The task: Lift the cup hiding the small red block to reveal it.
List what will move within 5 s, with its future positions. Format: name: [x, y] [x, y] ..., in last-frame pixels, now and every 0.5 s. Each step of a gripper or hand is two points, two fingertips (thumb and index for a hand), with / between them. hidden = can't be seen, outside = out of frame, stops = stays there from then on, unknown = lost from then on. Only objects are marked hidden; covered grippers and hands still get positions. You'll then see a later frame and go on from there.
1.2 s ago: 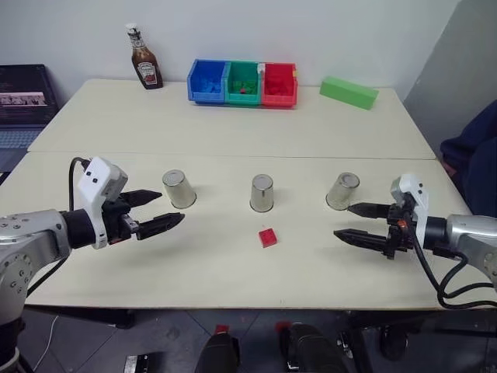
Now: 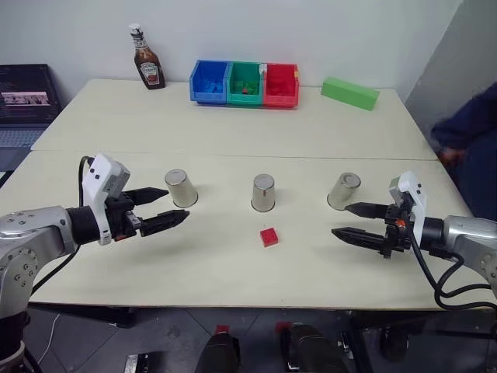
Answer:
small red block: [269, 237] [269, 237] hidden hidden hidden hidden hidden hidden hidden hidden [192, 199]
metal cup: [263, 193] [266, 208] [270, 221] [260, 200] [238, 186] [214, 178] [183, 194] [186, 194] [186, 194] [182, 188] [143, 172]
metal cup: [181, 189] [181, 189] [181, 189] [195, 191] [229, 198] [257, 201] [260, 191] stops
left gripper: [169, 192]/[189, 213] [169, 192]/[189, 213] [168, 191]/[187, 212] [167, 190]/[186, 211] [168, 189]/[188, 210] [167, 189]/[188, 210] [162, 193]/[183, 214] [163, 186]/[186, 204] [173, 181]/[197, 197] [171, 175]/[196, 187] [129, 161]/[156, 167]
right gripper: [345, 207]/[331, 231] [344, 209]/[330, 231] [343, 207]/[329, 229] [342, 206]/[329, 227] [342, 204]/[329, 227] [342, 203]/[329, 226] [342, 202]/[328, 225] [326, 200]/[315, 226] [313, 198]/[304, 231] stops
hand on the left: [448, 163]/[440, 158] [305, 187]/[280, 185] [284, 227]/[255, 232] [273, 209]/[246, 212] [250, 197]/[224, 196] [226, 191]/[200, 186] [198, 208]/[169, 201] [311, 189]/[284, 173] [432, 180]/[423, 175] [452, 177]/[446, 172] [450, 175]/[445, 169]

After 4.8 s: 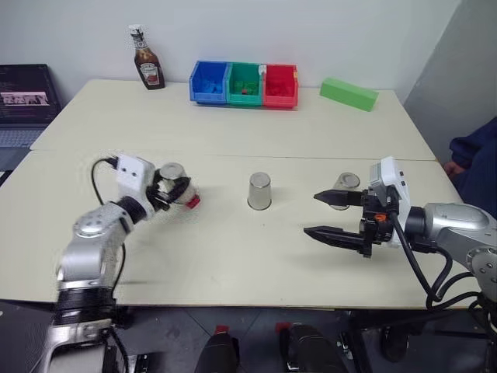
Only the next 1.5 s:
metal cup: [178, 183] [127, 177] [130, 192] [130, 192]
left gripper: [165, 170]/[190, 180] [114, 167]/[142, 169] [111, 174]/[142, 181] [100, 163]/[134, 178]

